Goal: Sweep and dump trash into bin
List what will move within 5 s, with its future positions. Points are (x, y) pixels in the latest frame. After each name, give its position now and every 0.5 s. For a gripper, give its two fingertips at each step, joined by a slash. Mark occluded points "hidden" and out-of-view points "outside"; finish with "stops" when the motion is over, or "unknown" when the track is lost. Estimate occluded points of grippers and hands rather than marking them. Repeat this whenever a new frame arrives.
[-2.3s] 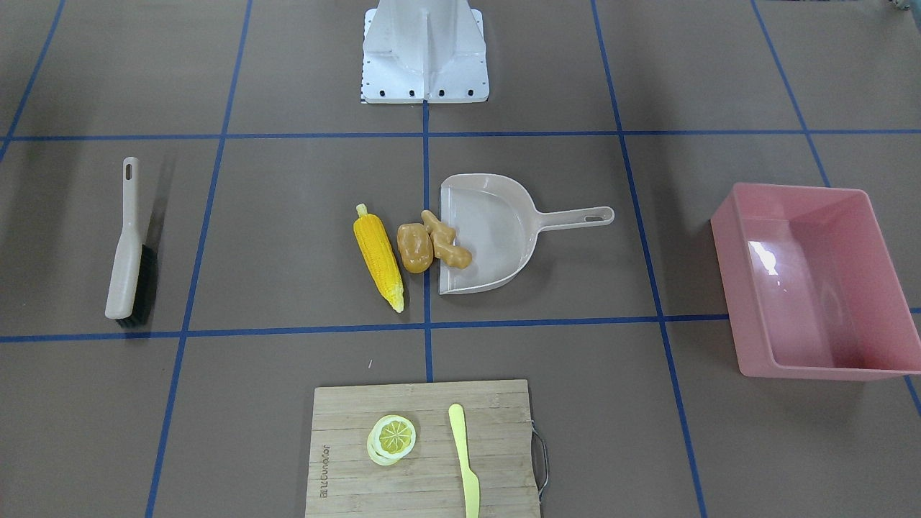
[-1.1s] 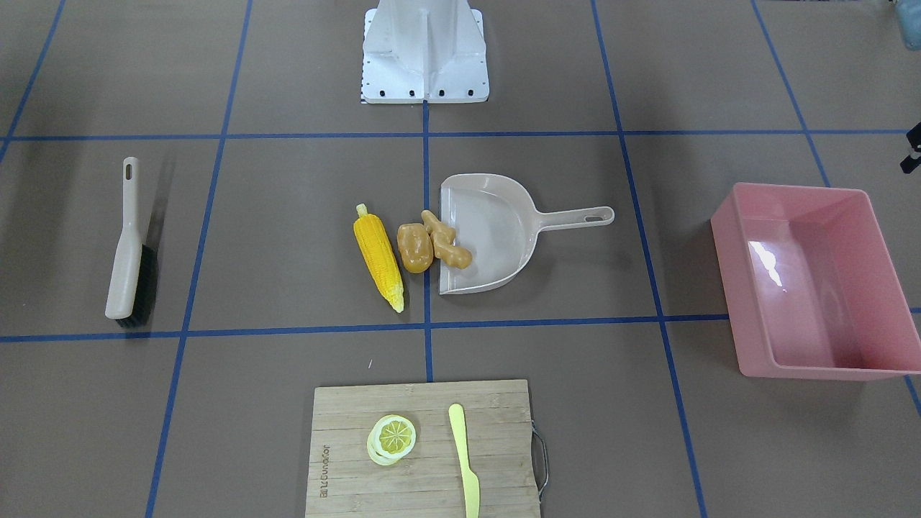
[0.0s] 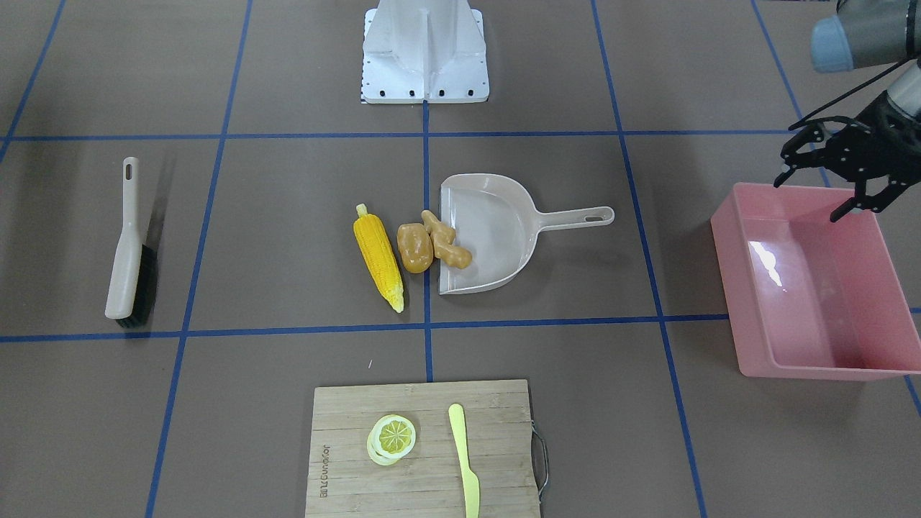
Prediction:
white hand brush: (128, 258) (128, 258) (128, 258) (128, 258) (128, 258) (128, 258) (129, 258) (124, 259) (120, 263) (136, 267) (206, 255)
robot's left gripper: (831, 219)/(778, 188) (739, 223)/(701, 180) (657, 240)/(630, 194) (620, 243)/(599, 198) (599, 249)/(582, 205) (590, 257)/(576, 213) (588, 257)/(575, 215) (588, 254)/(574, 212) (589, 253)/(575, 211) (589, 251)/(576, 209) (597, 251)/(583, 210)
robot's right gripper: outside outside (61, 195)/(0, 204) (135, 197)/(80, 205) (157, 200)/(103, 209) (168, 192)/(117, 199) (157, 192)/(127, 195) (145, 194)/(130, 196) (132, 192)/(117, 194) (155, 194)/(139, 196) (211, 192)/(195, 194)

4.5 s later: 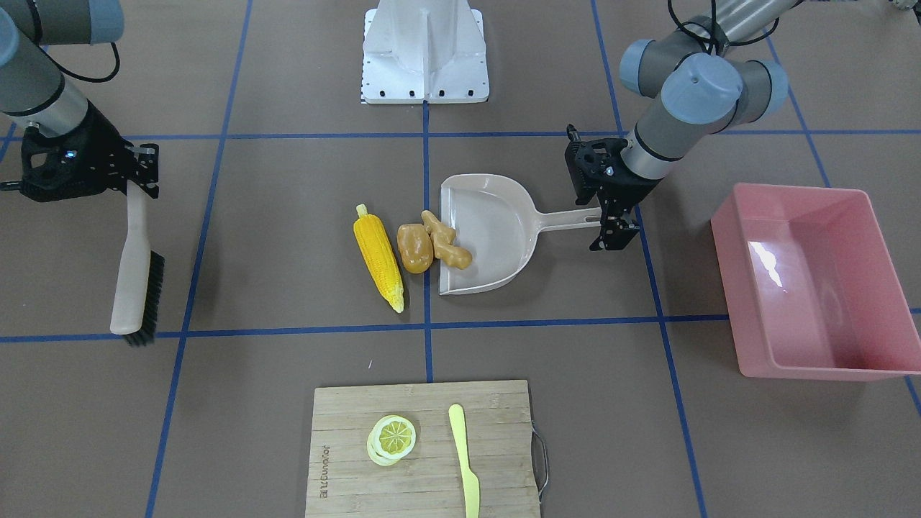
white hand brush: (137, 268) (209, 255) (268, 244) (301, 240) (334, 239) (368, 238) (404, 231) (438, 223) (448, 216) (437, 211) (351, 217)
yellow corn cob: (378, 258) (378, 258) (378, 258) (380, 258) (386, 258) (394, 257) (435, 252) (474, 248) (480, 248) stops
brown potato: (414, 248) (414, 248) (414, 248) (415, 248) (418, 248) (422, 247) (464, 249) (506, 257) (510, 265) stops
tan ginger root: (445, 242) (445, 242) (445, 242) (445, 242) (448, 241) (452, 240) (485, 229) (515, 218) stops
robot's left gripper: (590, 251)/(576, 209) (597, 250)/(584, 210) (591, 244)/(579, 203) (589, 242)/(577, 201) (591, 242)/(579, 202) (591, 242)/(579, 202) (590, 240)/(580, 207) (586, 230)/(583, 219) stops
robot's right gripper: (157, 195)/(141, 197) (215, 191)/(199, 193) (267, 172)/(251, 174) (298, 172)/(283, 174) (329, 172)/(315, 173) (364, 174)/(351, 176) (399, 172)/(386, 175) (433, 165)/(420, 168) (453, 159)/(440, 163) (444, 147)/(431, 150) (378, 138)/(363, 140)

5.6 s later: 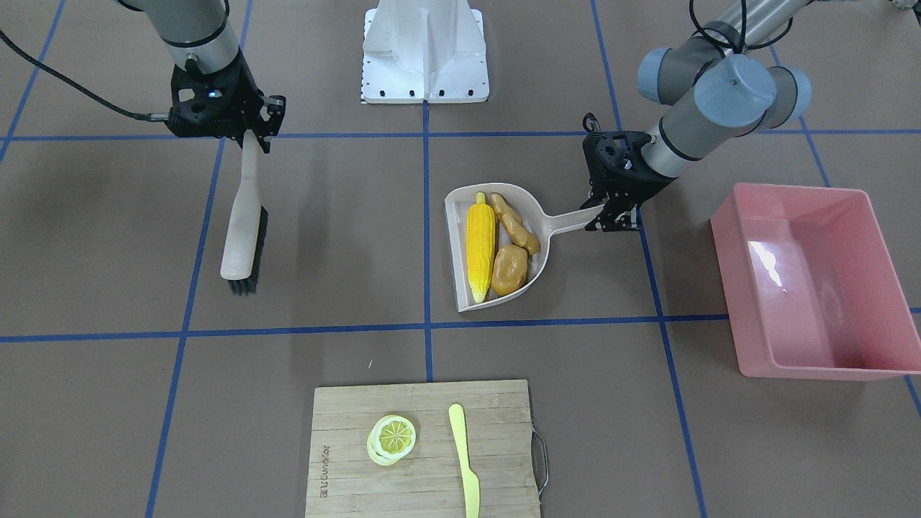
white hand brush: (245, 223) (192, 225) (144, 227) (142, 217) (157, 211) (170, 205) (175, 199) (181, 193) stops
white dustpan: (505, 242) (502, 245) (499, 248) (501, 249) (501, 249) (501, 249) (500, 250) (500, 251) (499, 250) (498, 248) (576, 244)
yellow corn cob: (479, 248) (477, 250) (475, 253) (476, 253) (476, 253) (476, 253) (474, 255) (471, 257) (470, 256) (468, 253) (549, 251)
brown potato: (509, 269) (507, 272) (505, 275) (505, 278) (505, 278) (505, 278) (504, 279) (503, 280) (503, 280) (503, 278) (589, 272)
tan ginger root: (514, 224) (511, 227) (510, 230) (511, 232) (511, 232) (511, 232) (509, 234) (507, 236) (505, 236) (503, 233) (575, 226)
robot's left gripper: (582, 224)/(582, 223) (576, 224)/(576, 222) (576, 227)/(576, 226) (578, 232)/(577, 227) (582, 242)/(576, 219) (588, 246)/(577, 212) (591, 249)/(580, 214) (586, 240)/(582, 226) (581, 231)/(581, 230) (583, 229)/(583, 229) (649, 240)/(649, 239)
robot's right gripper: (268, 152)/(252, 153) (209, 160)/(193, 160) (174, 158)/(159, 158) (173, 149)/(159, 149) (179, 148)/(165, 148) (192, 139)/(179, 140) (196, 135)/(183, 136) (205, 134)/(173, 135) (211, 132)/(166, 133) (168, 144)/(119, 145) (73, 172)/(14, 177)

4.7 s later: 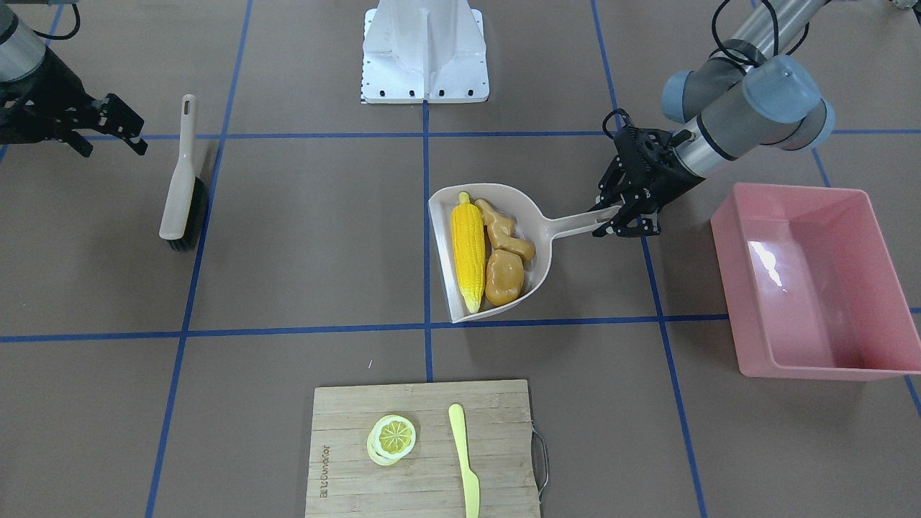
white dustpan: (498, 248) (612, 243) (727, 238) (841, 233) (876, 228) (920, 228) (912, 222) (904, 216) (816, 212) (674, 209) (583, 216)
yellow corn cob: (468, 252) (587, 251) (707, 250) (827, 249) (862, 242) (900, 248) (843, 273) (787, 299) (764, 309) stops
brown potato: (504, 278) (629, 269) (755, 261) (880, 252) (912, 241) (919, 242) (884, 271) (849, 299) (835, 311) stops
tan ginger root: (502, 232) (609, 224) (715, 215) (821, 207) (861, 199) (903, 204) (849, 224) (796, 244) (774, 252) stops
robot's left gripper: (590, 231)/(589, 230) (693, 239)/(692, 238) (829, 199)/(828, 199) (909, 158)/(909, 157) outside outside outside outside outside (781, 174)/(780, 173) (651, 211)/(651, 210)
robot's right gripper: (143, 153)/(92, 154) (37, 180)/outside outside outside outside outside outside outside outside stops

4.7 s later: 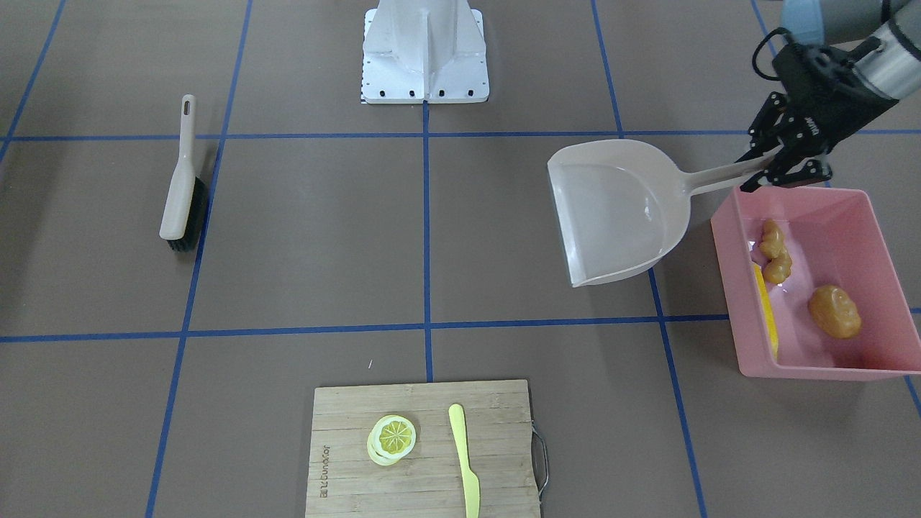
white dustpan: (629, 209) (561, 220) (499, 230) (497, 234) stops
robot's left gripper: (733, 185)/(732, 184) (625, 216)/(625, 216) (584, 217)/(583, 216) (579, 219)/(579, 218) (577, 222)/(577, 222) (575, 232)/(572, 219) (623, 247)/(606, 202) (805, 245)/(760, 205) (894, 225)/(840, 199) outside/(873, 202) outside/(898, 206)

